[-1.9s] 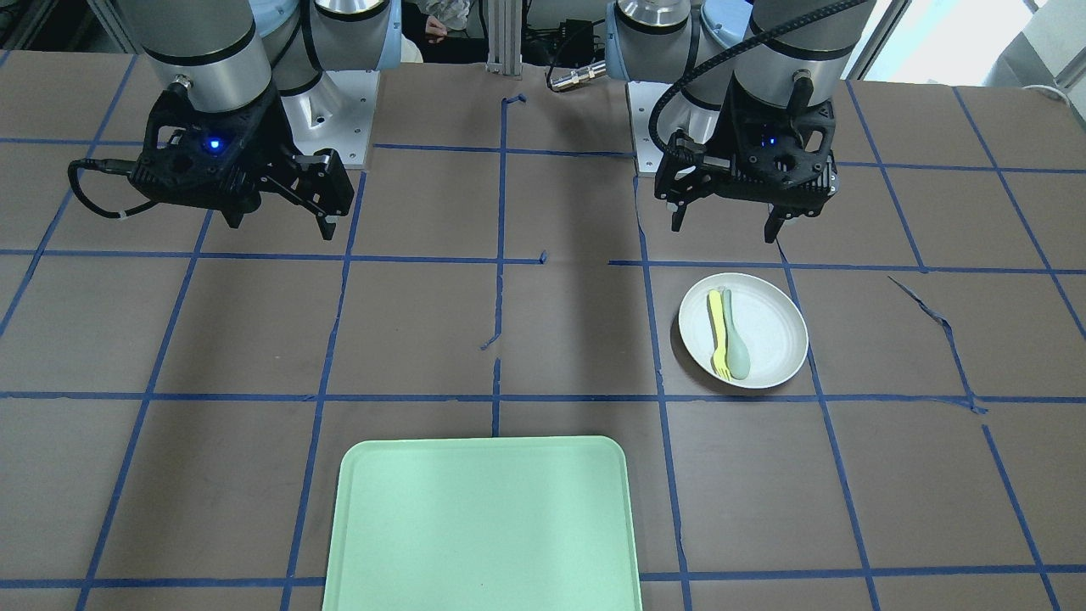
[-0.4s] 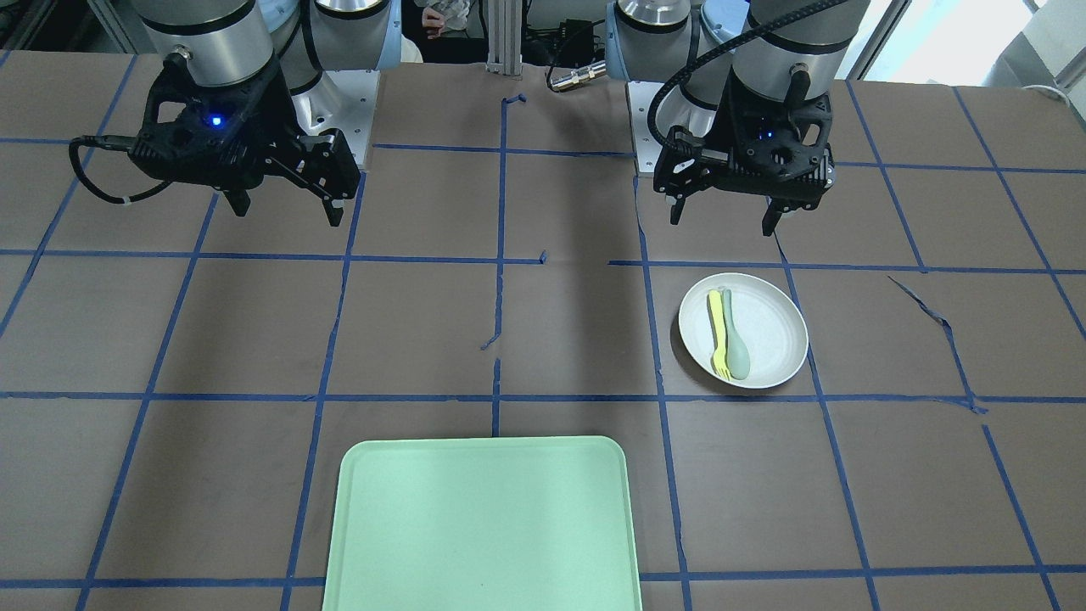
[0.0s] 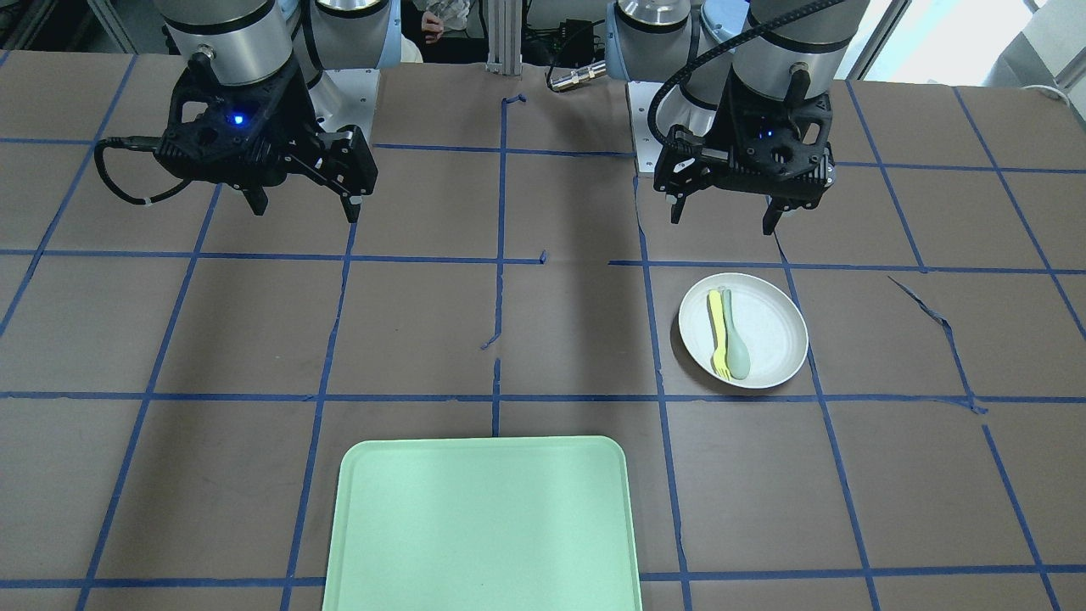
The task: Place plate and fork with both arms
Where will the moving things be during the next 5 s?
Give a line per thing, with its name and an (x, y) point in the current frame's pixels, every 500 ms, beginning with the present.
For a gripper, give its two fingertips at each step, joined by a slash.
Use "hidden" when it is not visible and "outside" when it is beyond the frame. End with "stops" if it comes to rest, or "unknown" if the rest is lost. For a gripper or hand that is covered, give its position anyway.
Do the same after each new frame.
white round plate: (743, 329) (743, 329) (743, 329) (742, 332) (736, 341) (729, 351) (658, 409) (568, 480) (503, 532) (498, 536) (493, 539)
yellow plastic fork: (718, 334) (718, 334) (718, 334) (716, 337) (711, 345) (705, 354) (635, 414) (545, 487) (480, 541) (476, 543) (471, 546)
pale green spoon: (735, 336) (735, 336) (735, 336) (734, 338) (729, 345) (724, 351) (654, 408) (565, 479) (501, 531) (497, 535) (493, 539)
robot's left gripper: (761, 229)/(678, 219) (765, 238)/(688, 228) (825, 298)/(765, 293) (815, 313)/(776, 311) (802, 328)/(790, 328) (799, 340)/(793, 340) (733, 388)/(731, 388) (619, 479)/(617, 479) (570, 525)/(567, 525) (586, 528)/(565, 529) (658, 449)/(589, 447)

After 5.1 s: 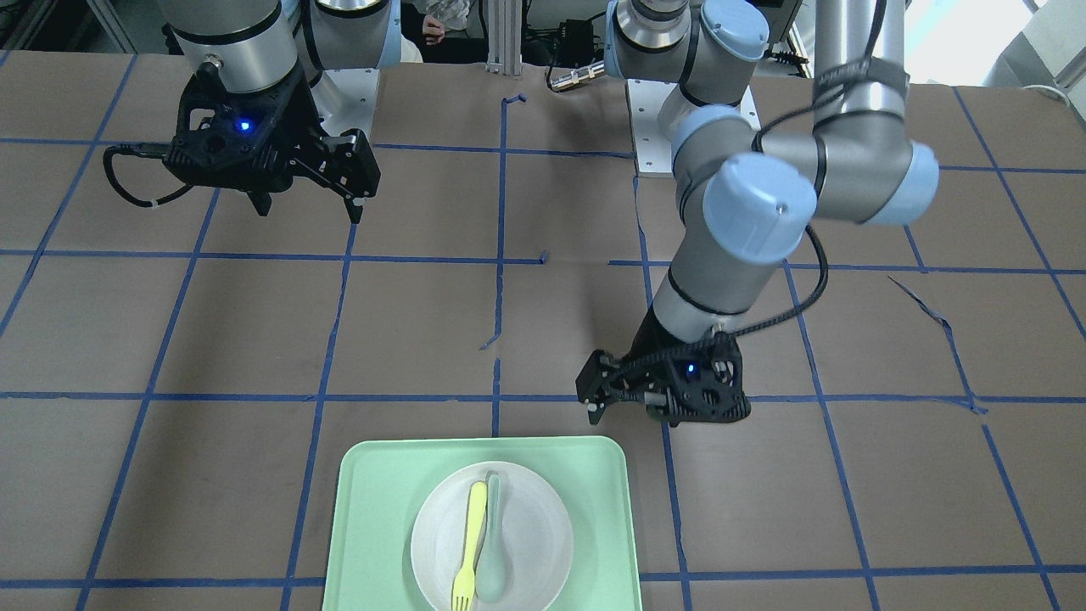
robot's left gripper: (666, 419)/(594, 417) (689, 257)/(611, 254) (688, 223)/(613, 221) stops
robot's right gripper: (356, 219)/(272, 212) (355, 227)/(272, 219) (380, 269)/(298, 265) (456, 428)/(377, 430) (476, 529)/(412, 528) (483, 536)/(433, 533) (487, 533)/(443, 530) (484, 532)/(446, 530) (483, 531)/(444, 529) (481, 528)/(442, 526) (478, 521)/(442, 520)

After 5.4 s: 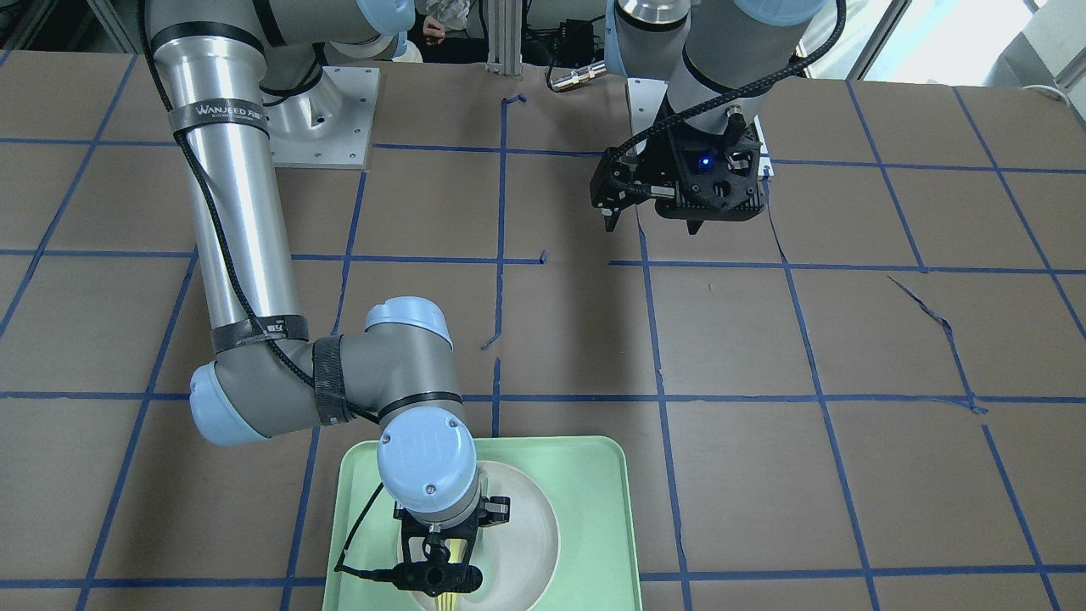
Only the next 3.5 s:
yellow plastic fork: (453, 548) (439, 551) (414, 548) (387, 544) (372, 541) stops
robot's right gripper: (467, 521)/(452, 520) (455, 520)/(440, 519) (388, 507)/(373, 509) (389, 512)/(374, 514) (382, 502)/(338, 506) (336, 357)/(250, 360) (323, 197)/(233, 196) (327, 188)/(238, 188)

